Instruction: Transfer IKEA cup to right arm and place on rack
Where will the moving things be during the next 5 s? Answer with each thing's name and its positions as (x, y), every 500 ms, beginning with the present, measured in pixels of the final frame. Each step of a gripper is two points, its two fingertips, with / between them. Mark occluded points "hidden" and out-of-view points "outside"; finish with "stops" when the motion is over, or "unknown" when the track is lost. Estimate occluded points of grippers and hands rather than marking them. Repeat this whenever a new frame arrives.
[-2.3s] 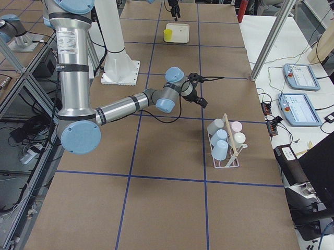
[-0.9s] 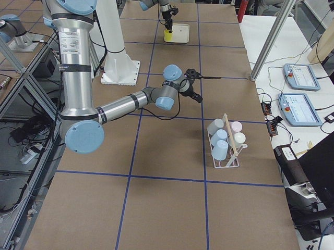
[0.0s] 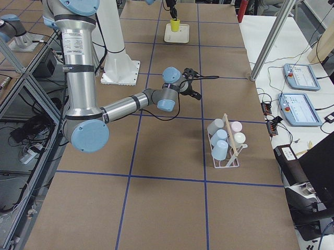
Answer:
yellow cup: (175, 25) (179, 26) (183, 28) (184, 32) (183, 34) (183, 34) (183, 34) (183, 34) (183, 36) (185, 43) (194, 52)
robot's left gripper: (177, 23)/(177, 24) (182, 25)/(182, 24) (183, 27)/(183, 27) (182, 35)/(183, 34) (181, 37)/(182, 37) (181, 38)/(182, 38) (181, 39)/(181, 39) (181, 39)/(181, 39) (180, 39)/(181, 39) (180, 37)/(184, 32) (181, 31)/(183, 27)
robot's right gripper: (187, 93)/(199, 99) (190, 87)/(201, 91) (191, 69)/(202, 72) (185, 53)/(196, 55) (179, 47)/(191, 48) (176, 45)/(188, 45) (176, 44)/(187, 44) (177, 43)/(187, 43) (179, 44)/(187, 44) (181, 49)/(189, 49) (188, 55)/(197, 55)

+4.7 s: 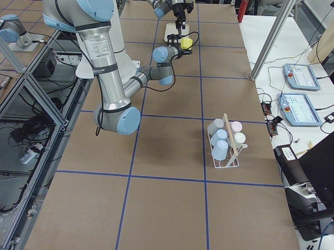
yellow cup: (186, 45) (199, 56) (218, 75) (237, 96) (246, 111) (252, 124) (254, 133) (252, 137) (250, 141) (249, 143) (248, 144)
robot's right gripper: (183, 51)/(191, 51) (193, 60)/(202, 60) (214, 80)/(224, 79) (235, 102)/(246, 94) (250, 126)/(260, 116) (256, 134)/(264, 124) (253, 134)/(260, 125) (252, 142)/(259, 132) (251, 146)/(257, 136) (250, 148)/(256, 138) (250, 148)/(256, 139)

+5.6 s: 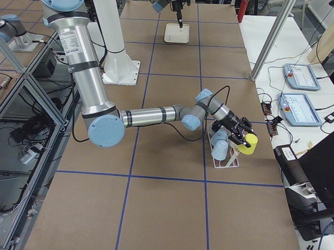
yellow cup: (248, 144) (248, 144) (247, 144) (247, 144) (247, 144) (246, 144) (247, 144) (246, 146) (243, 150) stops
robot's right gripper: (250, 147)/(255, 137) (250, 146)/(255, 137) (249, 147)/(254, 138) (249, 145)/(253, 136) (248, 146)/(253, 137) (248, 146)/(253, 137) (249, 146)/(253, 138) (249, 146)/(253, 138) (248, 146)/(253, 137) (246, 146)/(253, 134) (249, 137)/(256, 124)

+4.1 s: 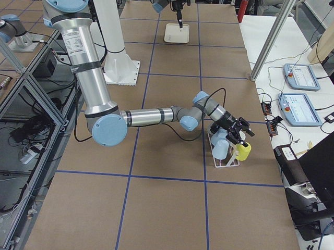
robot's left gripper: (182, 28)/(182, 26) (182, 28)/(182, 26) (182, 28)/(181, 25) (181, 27)/(181, 24) (181, 27)/(181, 24) (181, 27)/(181, 24) (181, 27)/(181, 24) (182, 26)/(181, 24) (188, 16)/(184, 19) (191, 3)/(186, 9) outside
robot's right gripper: (248, 146)/(253, 136) (246, 145)/(253, 133) (250, 135)/(257, 122) (237, 133)/(252, 123) (224, 113)/(239, 115) (215, 109)/(226, 116) (207, 121)/(216, 131) (188, 141)/(191, 157) (173, 154)/(175, 170) (171, 154)/(174, 170) (171, 151)/(173, 168)

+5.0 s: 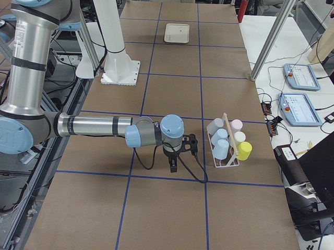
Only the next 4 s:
robot's right gripper: (171, 151)/(173, 168) (172, 155)/(173, 172) (171, 158)/(172, 175) (171, 158)/(172, 175) (171, 155)/(172, 172) (171, 155)/(172, 172) (171, 155)/(172, 172) (171, 153)/(172, 171) (171, 150)/(172, 168)

